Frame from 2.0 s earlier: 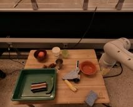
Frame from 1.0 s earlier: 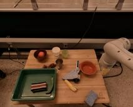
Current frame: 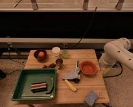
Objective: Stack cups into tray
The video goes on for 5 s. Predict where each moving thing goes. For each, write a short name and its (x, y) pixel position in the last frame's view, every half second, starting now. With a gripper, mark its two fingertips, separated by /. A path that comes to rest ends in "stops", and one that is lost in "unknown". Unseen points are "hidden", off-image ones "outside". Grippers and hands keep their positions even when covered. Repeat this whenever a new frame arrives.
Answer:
green plastic cup: (65, 54) (65, 54) (65, 54) (65, 54) (65, 54) (65, 54) (65, 54) (65, 54) (67, 53) (68, 52) (65, 54)
robot's right gripper: (102, 75)/(99, 63) (95, 67)/(93, 56) (85, 60)/(83, 50) (77, 60)/(75, 51) (72, 58)/(70, 49) (68, 59)/(65, 50) (67, 61)/(64, 52) (66, 61)/(64, 54) (66, 58)/(66, 57) (69, 56)/(68, 56) (69, 56)/(69, 55)

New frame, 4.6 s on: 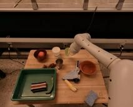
green plastic cup: (68, 52) (65, 54) (60, 58) (58, 60) (59, 61) stops
robot's right gripper: (69, 56)/(68, 55) (68, 57)/(68, 56) (63, 62)/(62, 62) (60, 65)/(59, 62) (64, 67)/(58, 58) (66, 66)/(59, 56) (67, 67)/(60, 56) (68, 67)/(61, 56) (67, 68)/(60, 57) (66, 69)/(59, 58) (66, 69)/(59, 58)

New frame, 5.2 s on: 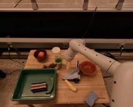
green plastic cup: (59, 62) (60, 61) (60, 60) (60, 59) (57, 57) (51, 58) (47, 64) (46, 70) (47, 71) (49, 73) (47, 72)
metal cup: (59, 64) (60, 64) (60, 63) (59, 62) (56, 60) (50, 61) (47, 67) (46, 73) (47, 75) (49, 75) (48, 75)
robot's right gripper: (66, 69)/(59, 59) (65, 71)/(58, 60) (63, 67)/(59, 62) (61, 64)/(60, 63) (60, 61)/(59, 60) (53, 63)/(52, 62) (49, 69)/(48, 69) (49, 75)/(46, 73) (54, 78)/(44, 70) (55, 78)/(44, 69) (57, 74)/(45, 65)

